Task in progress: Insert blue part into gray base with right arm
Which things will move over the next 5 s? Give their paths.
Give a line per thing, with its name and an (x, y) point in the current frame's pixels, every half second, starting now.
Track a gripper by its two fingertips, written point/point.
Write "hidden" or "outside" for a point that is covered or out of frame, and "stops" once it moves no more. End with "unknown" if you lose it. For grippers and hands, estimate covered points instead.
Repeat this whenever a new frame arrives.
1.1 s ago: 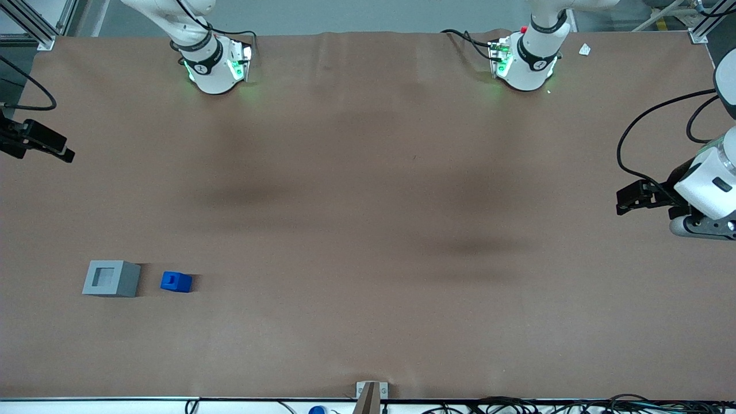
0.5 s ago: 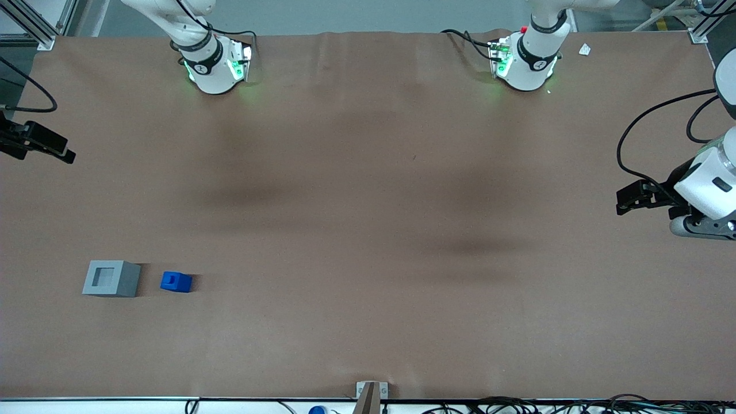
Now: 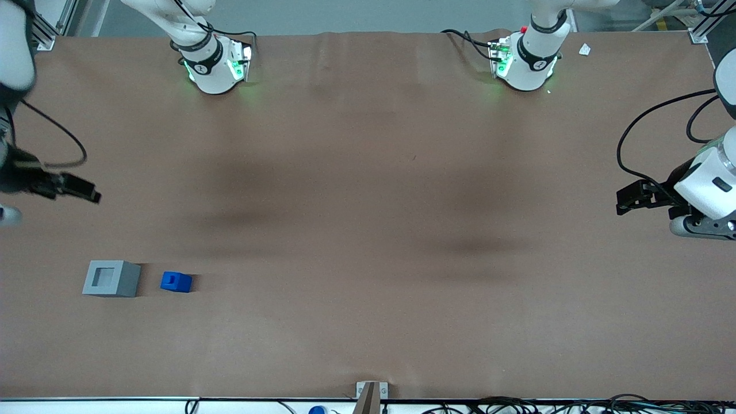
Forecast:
blue block part: (176, 282) (176, 282) (176, 282) (176, 282) (176, 282) (176, 283) (141, 278) (96, 270) (88, 272) stops
gripper: (58, 194)/(98, 197) (117, 253)/(150, 257) (155, 272)/(185, 274) (154, 278)/(184, 281) (161, 280)/(184, 282) (165, 282)/(181, 284) (135, 278)/(153, 279) (76, 269)/(95, 267) (74, 276)/(93, 274) stops

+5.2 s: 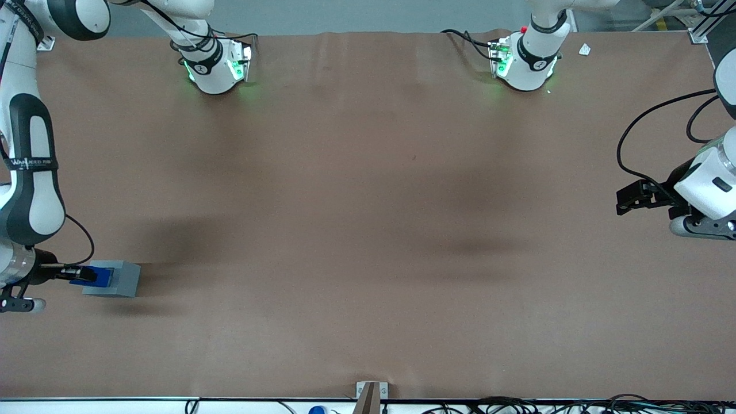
gripper: (78, 277)/(96, 278) (78, 276)/(95, 278) (79, 277)/(96, 277) (79, 277)/(97, 277) (80, 278)/(97, 277) (81, 276)/(98, 276) (84, 275)/(101, 276) (86, 276)/(104, 277) (66, 271)/(98, 273) (41, 224)/(81, 229) (34, 184)/(80, 188)

